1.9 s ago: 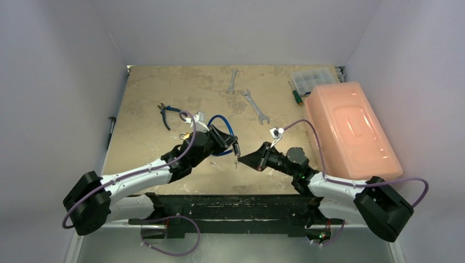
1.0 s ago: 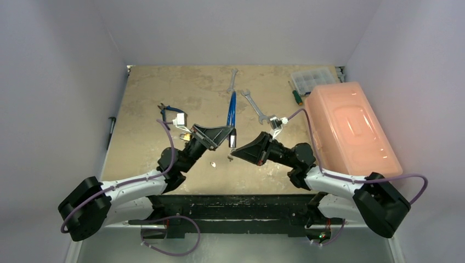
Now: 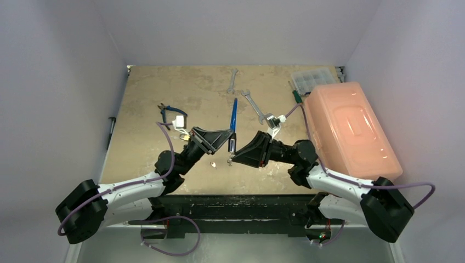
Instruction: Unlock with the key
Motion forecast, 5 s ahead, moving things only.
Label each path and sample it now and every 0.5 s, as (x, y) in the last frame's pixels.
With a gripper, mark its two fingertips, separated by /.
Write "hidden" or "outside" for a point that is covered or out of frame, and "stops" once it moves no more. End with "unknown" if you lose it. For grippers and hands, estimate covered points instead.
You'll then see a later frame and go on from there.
blue cable lock: (232, 125) (233, 132) (232, 136) (232, 139) (233, 140) (234, 140) (234, 141) (237, 144) (240, 149) (246, 151) (248, 152)
cable lock keys on a ring: (230, 161) (233, 163) (234, 166) (236, 167) (241, 168) (245, 169) (250, 169) (253, 172) (256, 169) (262, 167) (266, 169)
robot's left gripper: (232, 131)/(232, 131) (235, 136)/(235, 136) (235, 138)/(236, 138) (237, 143)/(238, 142) (240, 143)/(241, 143) (241, 143)/(241, 143) (241, 143)/(242, 143) (228, 140)/(240, 135) (213, 149)/(228, 143) (220, 163)/(235, 161) (231, 159)/(238, 159)
robot's right gripper: (234, 158)/(232, 156) (237, 163)/(239, 155) (239, 155)/(249, 149) (240, 157)/(252, 152) (236, 160)/(249, 156) (236, 156)/(245, 154) (241, 157)/(246, 155) (244, 155)/(248, 154) (246, 152)/(250, 152) (255, 151)/(260, 150) (260, 155)/(264, 155)

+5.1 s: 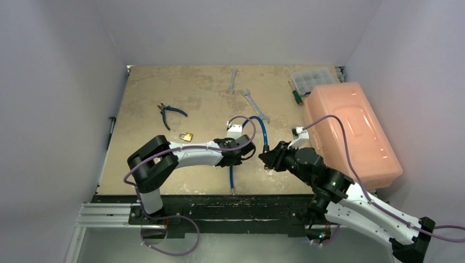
blue cable lock: (249, 153) (247, 141) (238, 126) (233, 126) (228, 126) (230, 118) (231, 113) stops
cable lock keys on a ring: (267, 169) (263, 166) (257, 161) (252, 165) (246, 169) (257, 143) (264, 126) (264, 126) (264, 126) (264, 126) hidden
robot's left gripper: (232, 159)/(235, 159) (232, 154)/(232, 154) (218, 123)/(218, 123) (208, 112)/(209, 112) (208, 111)/(208, 111) (202, 110)/(205, 110) (191, 108)/(205, 108) (175, 103)/(196, 99) (150, 128)/(174, 123) (129, 130)/(152, 118) (117, 133)/(139, 118)
robot's right gripper: (261, 155)/(265, 155) (260, 155)/(265, 155) (249, 143)/(254, 144) (241, 159)/(244, 159) (238, 158)/(242, 159) (239, 153)/(252, 154) (249, 148)/(263, 149) (258, 146)/(273, 144) (225, 156)/(240, 145) (188, 147)/(202, 132) (176, 142)/(185, 128)

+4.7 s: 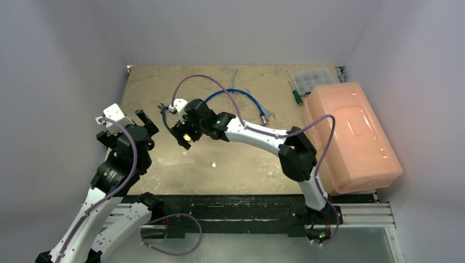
robot's left gripper: (121, 132)/(144, 118) (118, 133)/(140, 118) (118, 133)/(140, 118) (119, 133)/(141, 118) (120, 132)/(142, 118) (121, 132)/(143, 118) (124, 131)/(146, 118) (128, 129)/(150, 118) (133, 126)/(155, 117) stops
robot's right gripper: (179, 143)/(192, 127) (179, 144)/(187, 130) (181, 141)/(190, 129) (184, 138)/(188, 133) (189, 143)/(195, 138) (210, 139)/(217, 137) (227, 148)/(235, 148) (222, 146)/(239, 146) (210, 158)/(222, 151) (205, 167)/(213, 160) (206, 167)/(213, 161)

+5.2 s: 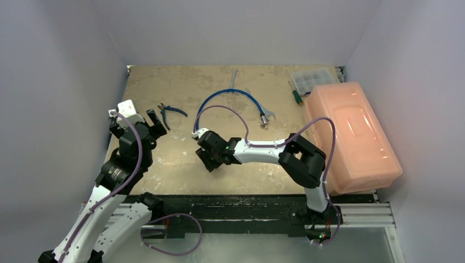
small silver key: hidden hidden hidden (213, 164) hidden hidden hidden (238, 157) (247, 157) (252, 164) (248, 167)
robot's left gripper: (135, 126)/(156, 118) (135, 126)/(156, 118) (135, 126)/(156, 118) (135, 126)/(156, 118) (135, 126)/(156, 118) (141, 124)/(162, 118) (174, 125)/(191, 122) (199, 147)/(208, 143) (222, 157)/(231, 160) (238, 160)/(243, 168) (236, 161)/(240, 171)
robot's right gripper: (207, 166)/(214, 161) (205, 163)/(210, 159) (206, 162)/(210, 159) (207, 162)/(212, 159) (210, 161)/(211, 159) (215, 162)/(215, 162) (223, 154)/(223, 154) (238, 152)/(238, 152) (250, 151)/(250, 151) (255, 158)/(255, 158) (251, 162)/(251, 162)

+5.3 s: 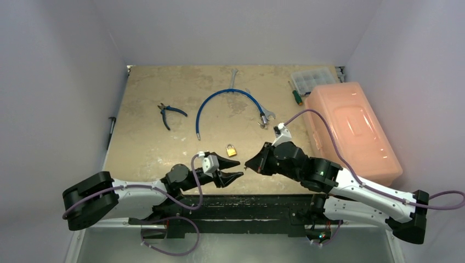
small silver key: (246, 168) (243, 168) (245, 167) (251, 166) (240, 178) (233, 192) stops
robot's left gripper: (240, 164)/(243, 172) (246, 167)/(247, 170) (247, 168)/(247, 168) (252, 167)/(252, 167) (239, 180)/(239, 180) (234, 192)/(234, 192) (234, 195)/(234, 195) (233, 195)/(233, 195) (231, 196)/(231, 196) (232, 199)/(232, 199) (227, 190)/(233, 198)
robot's right gripper: (247, 163)/(247, 163) (245, 163)/(245, 163) (245, 162)/(245, 162) (255, 157)/(267, 153) (237, 176)/(245, 164) (235, 186)/(239, 173) (235, 187)/(237, 179) (233, 188)/(234, 183) (232, 191)/(232, 187) (232, 192)/(232, 191) (236, 194)/(236, 194)

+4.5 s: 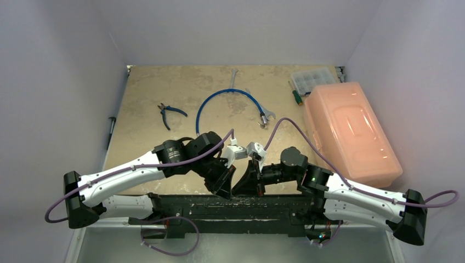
small silver key: (231, 195) (233, 194) (239, 184) (246, 170) (258, 166) (270, 164) (274, 164) (277, 165) (279, 166) (282, 165) (286, 162)
robot's left gripper: (232, 199)/(232, 199) (226, 189)/(233, 198) (220, 168)/(229, 177) (219, 161)/(227, 165) (217, 150)/(233, 150) (217, 150)/(236, 148) (223, 152)/(240, 151) (224, 151)/(237, 150) (228, 151)/(232, 150) (227, 151)/(232, 150) (227, 145)/(233, 144)
robot's right gripper: (232, 192)/(232, 192) (236, 194)/(236, 194) (241, 180)/(241, 180) (250, 168)/(250, 168) (264, 164)/(264, 164) (274, 163)/(274, 163) (279, 164)/(279, 164) (281, 165)/(281, 165) (283, 165)/(283, 166) (286, 167)/(286, 167) (291, 162)/(291, 162)

